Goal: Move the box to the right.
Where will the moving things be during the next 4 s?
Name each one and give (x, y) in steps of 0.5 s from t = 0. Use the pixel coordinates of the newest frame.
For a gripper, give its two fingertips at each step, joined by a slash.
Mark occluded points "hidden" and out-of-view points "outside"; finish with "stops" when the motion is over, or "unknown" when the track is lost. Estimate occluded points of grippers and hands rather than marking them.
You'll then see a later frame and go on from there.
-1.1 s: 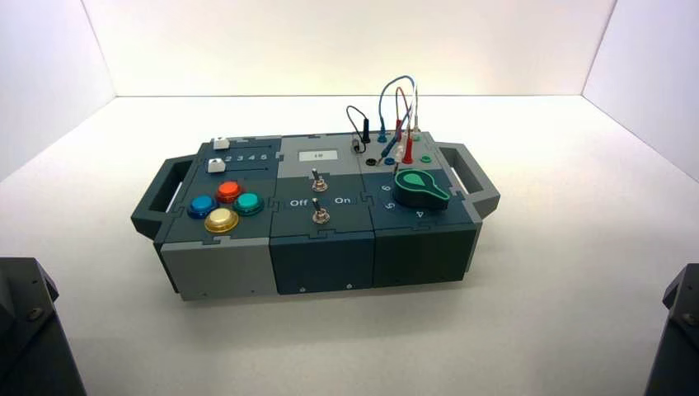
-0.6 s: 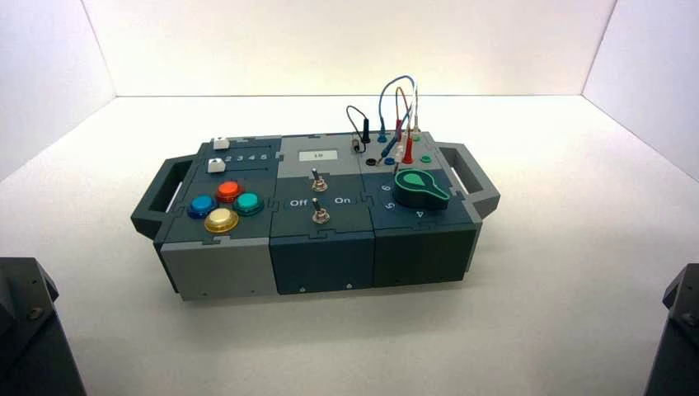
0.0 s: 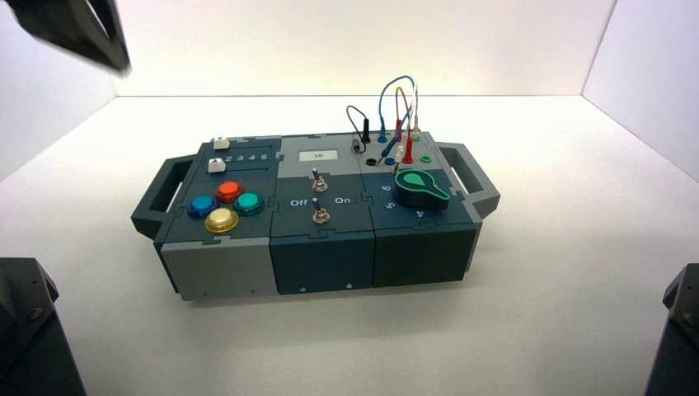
control box with buttons, switches and wires: (318, 211) (318, 211) (318, 211) (332, 211) (387, 213) (448, 217) (480, 220) (512, 223) (531, 225)
robot's left gripper: (103, 65)/(103, 65) (114, 145)/(114, 145) (124, 182)/(124, 182) (150, 188)/(150, 188) (214, 189)/(214, 189) (276, 176)/(276, 176) (331, 171)/(331, 171) (362, 161)/(362, 161) (299, 29)/(299, 29)

